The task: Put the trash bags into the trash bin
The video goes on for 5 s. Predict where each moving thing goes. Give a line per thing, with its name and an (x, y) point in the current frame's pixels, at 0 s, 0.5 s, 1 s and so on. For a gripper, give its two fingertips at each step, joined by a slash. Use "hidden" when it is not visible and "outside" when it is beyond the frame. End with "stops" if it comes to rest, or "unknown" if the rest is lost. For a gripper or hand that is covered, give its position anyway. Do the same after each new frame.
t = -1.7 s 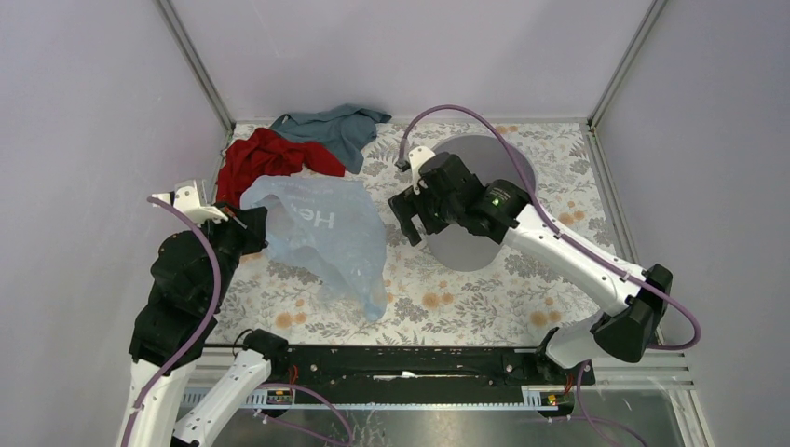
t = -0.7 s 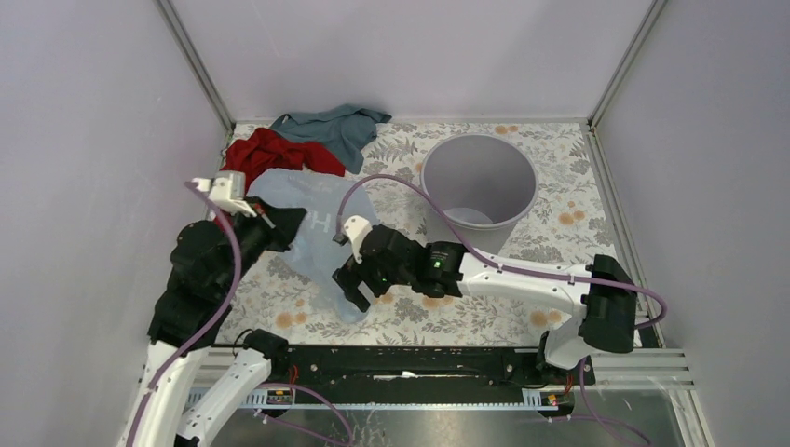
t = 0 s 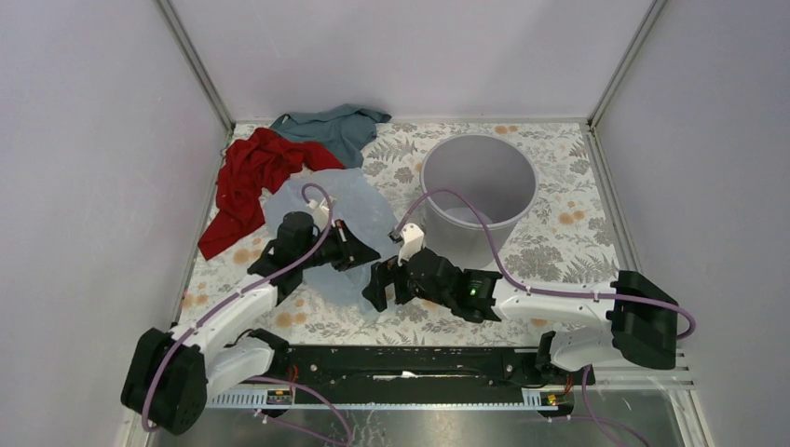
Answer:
light blue plastic trash bag: (336, 235) (338, 235) (341, 236) (349, 238) (411, 187) (453, 161) (467, 132) (488, 148) (503, 164) (489, 161) (518, 179)
robot's left gripper: (380, 254)/(380, 254) (384, 256)/(384, 256) (353, 247)/(376, 237) (248, 185)/(281, 184) (317, 143)/(347, 148) (388, 132)/(412, 134) (359, 113)/(390, 113) (383, 107)/(412, 105) (428, 127)/(456, 130) (412, 113)/(438, 116) (488, 177)/(510, 183)
robot's right gripper: (364, 291)/(392, 275) (358, 283)/(389, 274) (364, 278)/(364, 278) (358, 213)/(358, 213) (471, 151)/(471, 151) (508, 127)/(508, 127) (482, 63)/(482, 63) (542, 126)/(542, 126) (518, 143)/(518, 143) (504, 130)/(504, 130) (563, 155)/(563, 155)

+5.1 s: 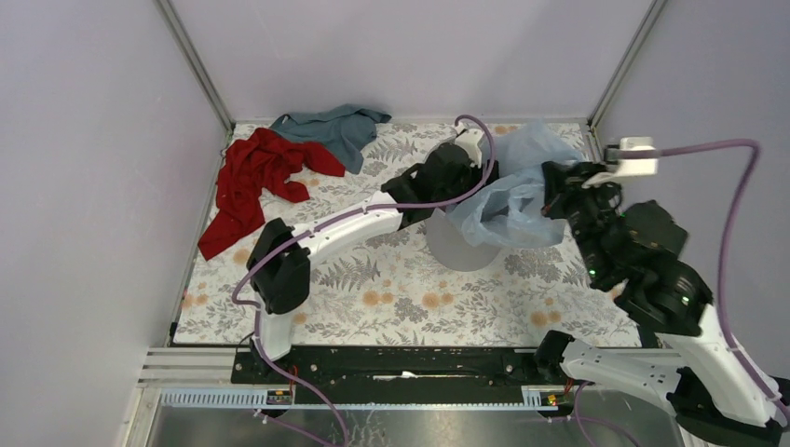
light blue plastic trash bag: (517, 188) (487, 181) (469, 176) (459, 175) (448, 180) (450, 170) (442, 172) (435, 174) (433, 179) stops
grey trash bin: (476, 200) (467, 202) (454, 204) (441, 206) stops
robot's left gripper: (483, 188)/(505, 194) (455, 179)/(481, 185) (422, 192)/(455, 198) (371, 164)/(410, 167) (364, 168)/(401, 174) (399, 159)/(425, 162) (407, 171)/(407, 171) (405, 177)/(405, 177) (404, 184)/(404, 184) (403, 188)/(403, 188) (397, 200)/(397, 200)
robot's right gripper: (544, 160)/(544, 160) (487, 142)/(487, 142) (470, 145)/(470, 145) (438, 132)/(438, 132) (438, 158)/(438, 158) (429, 132)/(434, 132) (436, 156)/(459, 149) (429, 189)/(455, 156) (410, 176)/(437, 152) (431, 181)/(454, 162) (456, 149)/(456, 149)

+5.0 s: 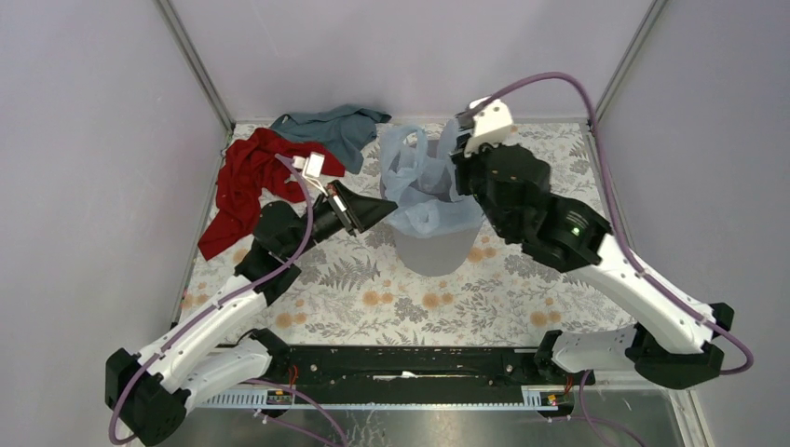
robot's left gripper: (396, 202)/(396, 202) (366, 194)/(388, 201) (364, 140)/(393, 143) (399, 127)/(409, 127) (396, 139)/(396, 139) (402, 160)/(402, 160) (399, 164)/(399, 164) (395, 170)/(395, 170) (386, 177)/(386, 177) (417, 174)/(417, 174) (386, 211)/(386, 211)
robot's right gripper: (458, 147)/(458, 147) (447, 155)/(447, 155) (446, 156)/(446, 156) (449, 160)/(449, 160) (435, 202)/(465, 178) (429, 179)/(461, 150) (428, 189)/(458, 154) (461, 153)/(465, 149) (441, 128)/(441, 128) (467, 149)/(467, 149) (515, 174)/(515, 174)

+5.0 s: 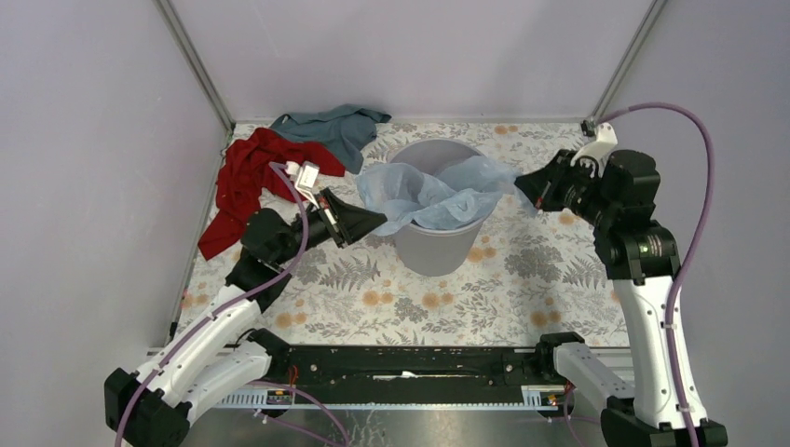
robot's left gripper: (386, 215)/(386, 215) (384, 229)/(384, 229) (386, 230)/(386, 230) (385, 236)/(385, 236) (386, 241)/(387, 241) (387, 244)/(387, 244) (386, 257)/(386, 257) (384, 248)/(386, 248) (363, 236)/(384, 237) (353, 217)/(378, 215) (355, 203)/(367, 202)
robot's right gripper: (517, 179)/(517, 179) (502, 204)/(534, 206) (492, 196)/(519, 200) (489, 161)/(502, 169) (459, 168)/(479, 175) (483, 175)/(483, 175) (494, 215)/(494, 215) (488, 222)/(520, 220) (481, 213)/(513, 193) (455, 206)/(487, 186) (478, 168)/(509, 161)

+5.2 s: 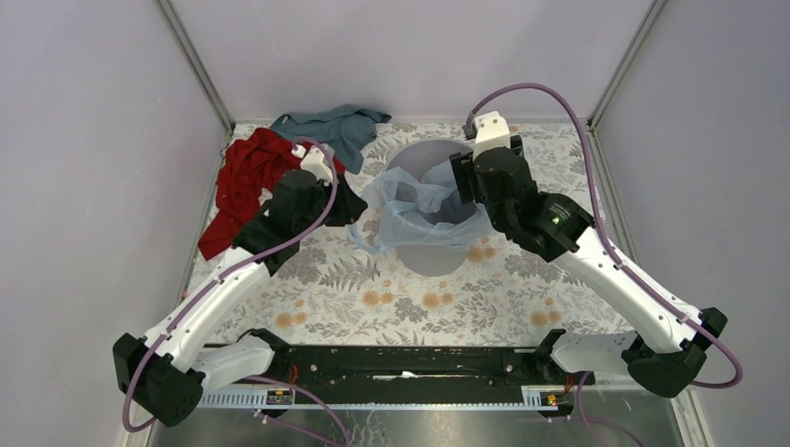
light blue plastic trash bag: (431, 207) (433, 203) (435, 196) (437, 189) (437, 192) (438, 196) (437, 201) (437, 205) stops
robot's left gripper: (357, 203)/(366, 203) (360, 201)/(361, 201) (360, 185)/(360, 185) (360, 187)/(360, 187) (363, 169)/(363, 169) (370, 204)/(370, 204) (370, 222)/(370, 222) (370, 241)/(370, 241) (375, 249)/(375, 249) (370, 250)/(371, 249) (368, 244)/(372, 243)
robot's right gripper: (468, 173)/(502, 162) (497, 153)/(499, 153) (499, 137)/(501, 137) (482, 130)/(484, 130) (489, 158)/(491, 158) (491, 163)/(494, 164) (483, 197)/(488, 198) (484, 215)/(490, 216) (479, 233)/(486, 235) (496, 219)/(522, 227) (489, 212)/(514, 221)

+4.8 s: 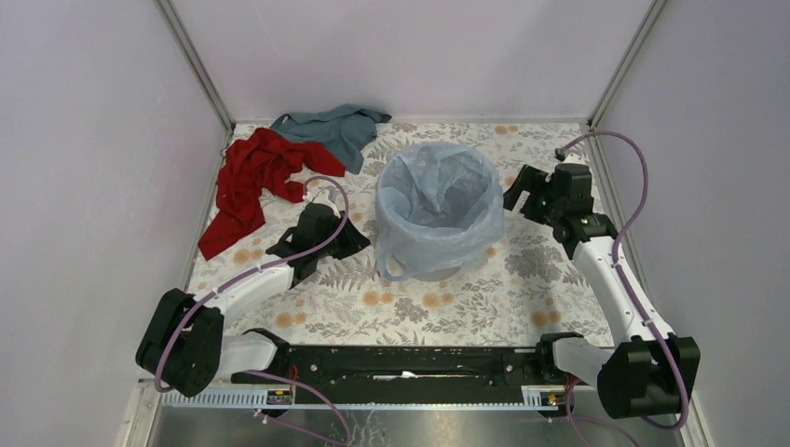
robot's left gripper: (366, 242)/(369, 241) (382, 254)/(388, 251) (375, 254)/(384, 251) (368, 251)/(381, 247) (370, 252)/(386, 246) (361, 251)/(382, 245) (372, 255)/(393, 249) (371, 253)/(392, 248) (362, 253)/(388, 248) (354, 248)/(382, 243) (362, 237)/(389, 232)
robot's right gripper: (502, 198)/(532, 209) (484, 239)/(495, 245) (502, 233)/(526, 243) (476, 150)/(512, 151) (422, 194)/(455, 187) (424, 202)/(459, 194) (403, 243)/(433, 235) (421, 215)/(455, 204) (424, 224)/(455, 215) (432, 206)/(468, 196) (444, 190)/(481, 181)

